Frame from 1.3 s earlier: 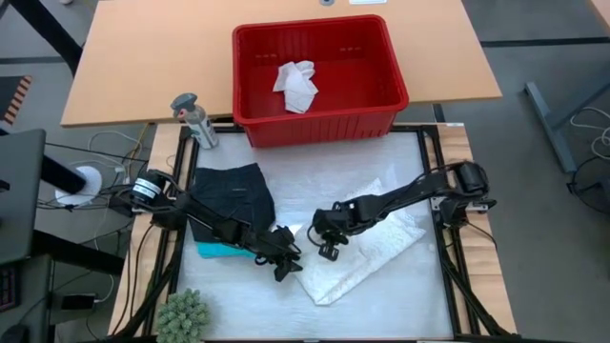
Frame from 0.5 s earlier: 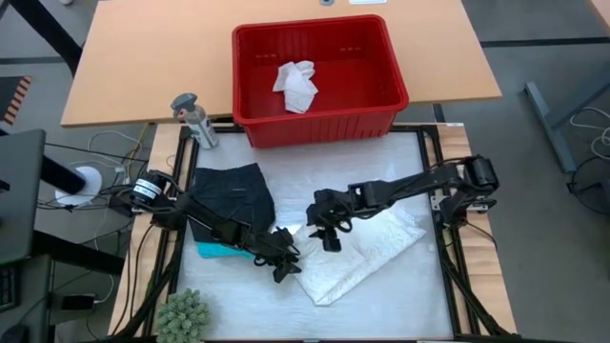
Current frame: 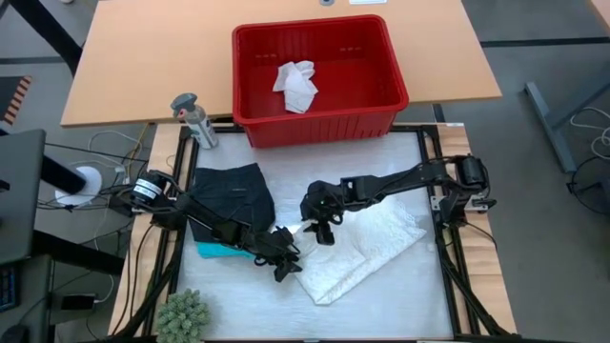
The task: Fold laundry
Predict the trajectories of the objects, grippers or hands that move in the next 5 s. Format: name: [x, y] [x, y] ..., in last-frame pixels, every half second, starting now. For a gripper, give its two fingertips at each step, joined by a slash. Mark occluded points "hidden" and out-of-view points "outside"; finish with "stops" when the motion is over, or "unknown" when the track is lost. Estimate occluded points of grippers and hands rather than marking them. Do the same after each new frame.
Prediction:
robot's left gripper: [296, 259]/[300, 268] [296, 258]/[300, 267] [296, 258]/[300, 267] [296, 258]/[300, 267] [295, 258]/[299, 267] [298, 260]/[301, 268] [297, 256]/[298, 264] [280, 242]/[286, 247] [298, 267]/[305, 267] [294, 272]/[306, 270] [296, 273]/[309, 269]
robot's right gripper: [304, 232]/[302, 221] [305, 236]/[303, 226] [307, 227]/[307, 227] [325, 225]/[325, 225] [334, 226]/[333, 220] [319, 234]/[317, 227] [327, 239]/[327, 233] [318, 218]/[319, 212] [339, 209]/[339, 199] [356, 215]/[355, 205] [360, 228]/[358, 218]

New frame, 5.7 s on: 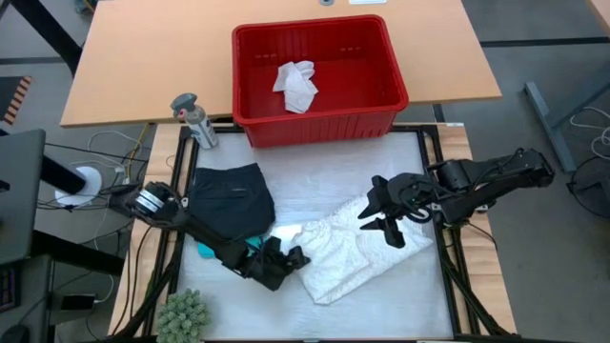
white shorts: [358, 243] [361, 244] [362, 245] [336, 246] [322, 247] [319, 249] [319, 255] [321, 255] [317, 255] stops
robot's left gripper: [299, 266]/[311, 260] [313, 270]/[323, 265] [321, 268]/[321, 268] [296, 259]/[297, 259] [284, 254]/[285, 254] [280, 257]/[280, 256] [284, 268]/[285, 267] [294, 258]/[294, 258] [301, 236]/[302, 235] [297, 238]/[298, 237] [294, 237]/[295, 236]
robot's right gripper: [360, 230]/[358, 219] [363, 231]/[362, 222] [366, 226]/[366, 226] [340, 247]/[340, 247] [315, 252]/[315, 252] [325, 249]/[325, 248] [323, 236]/[323, 236] [319, 256]/[319, 256] [309, 258]/[309, 258] [293, 262]/[293, 262] [317, 256]/[317, 256]

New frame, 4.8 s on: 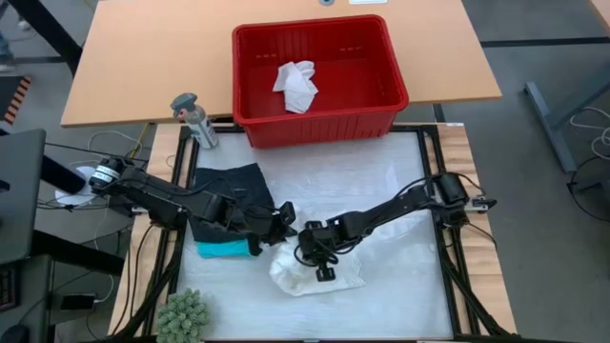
white shorts: [315, 254] [315, 254] [312, 256] [298, 259] [291, 262] [292, 266] [297, 268] [307, 273] [315, 276] stops
robot's left gripper: [295, 236]/[296, 236] [294, 236]/[295, 235] [294, 242]/[295, 241] [270, 234]/[271, 233] [266, 232]/[267, 231] [270, 235]/[271, 234] [297, 263]/[298, 263] [312, 272]/[313, 272] [318, 270]/[323, 269] [318, 271]/[325, 270] [296, 266]/[304, 267]
robot's right gripper: [306, 259]/[306, 259] [322, 247]/[322, 247] [293, 251]/[293, 251] [267, 256]/[267, 256] [271, 255]/[271, 255] [323, 247]/[323, 247] [370, 218]/[370, 218] [376, 230]/[376, 229] [379, 237]/[379, 232] [365, 247]/[364, 243] [344, 264]/[344, 256]

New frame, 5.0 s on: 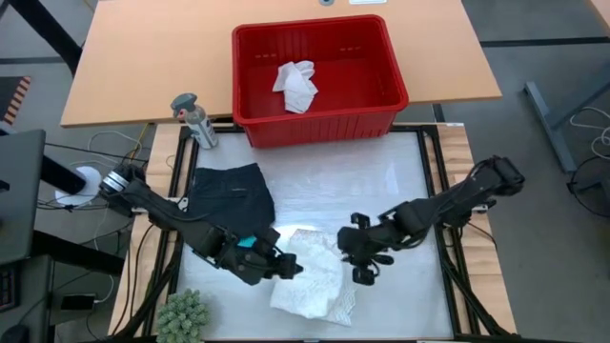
white shorts: [315, 276] [315, 276] [315, 276] [315, 276] [315, 276] [318, 279] [332, 287] [332, 286] [317, 276] [303, 266] [297, 262]
robot's left gripper: [296, 266]/[304, 267] [266, 231]/[272, 236] [249, 209]/[254, 213] [249, 207]/[255, 212] [248, 206]/[254, 211] [248, 206]/[254, 212] [246, 207]/[253, 213] [246, 209]/[253, 214] [245, 208]/[252, 214] [244, 208]/[251, 215] [248, 213]/[253, 224]
robot's right gripper: [344, 264]/[344, 256] [333, 273]/[344, 265] [322, 282]/[334, 278] [339, 286]/[350, 281] [335, 280]/[342, 277] [331, 281]/[331, 281] [361, 294]/[361, 294] [383, 315]/[386, 314] [361, 300]/[365, 297] [327, 258]/[331, 255] [324, 248]/[327, 244]

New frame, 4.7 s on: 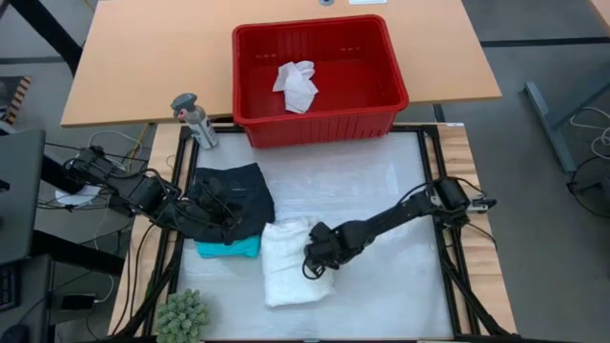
robot's left gripper: [245, 207]/[251, 216] [264, 230]/[267, 242] [290, 273]/[294, 285] [290, 272]/[296, 281] [289, 271]/[295, 280] [289, 277]/[293, 282] [293, 277]/[297, 282] [287, 274]/[292, 282] [285, 271]/[292, 277] [257, 262]/[273, 267] [260, 259]/[277, 259]
robot's right gripper: [322, 252]/[325, 249] [320, 253]/[322, 249] [306, 250]/[306, 250] [294, 250]/[294, 250] [291, 241]/[291, 241] [290, 230]/[290, 229] [298, 206]/[298, 205] [347, 232]/[347, 227] [402, 228]/[403, 219] [427, 217]/[429, 209] [423, 229]/[426, 221]

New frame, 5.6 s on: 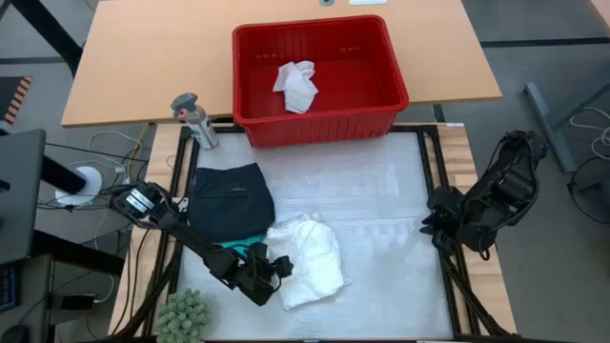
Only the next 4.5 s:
white shorts: [306, 260] [315, 252] [307, 235] [289, 213] [265, 191] [233, 201] [224, 200] stops
robot's left gripper: [282, 266]/[295, 263] [296, 260]/[297, 260] [297, 229]/[297, 229] [296, 209]/[296, 209] [253, 185]/[253, 185] [205, 194]/[206, 194] [193, 192]/[203, 192] [185, 168]/[198, 169] [210, 159]/[213, 161] [210, 173]/[210, 173]
robot's right gripper: [420, 232]/[422, 224] [413, 235]/[416, 226] [412, 237]/[414, 229] [410, 237]/[413, 228] [405, 235]/[408, 227] [401, 235]/[405, 227] [394, 240]/[398, 231] [370, 228]/[374, 219] [286, 174]/[286, 174] [232, 175]/[232, 175]

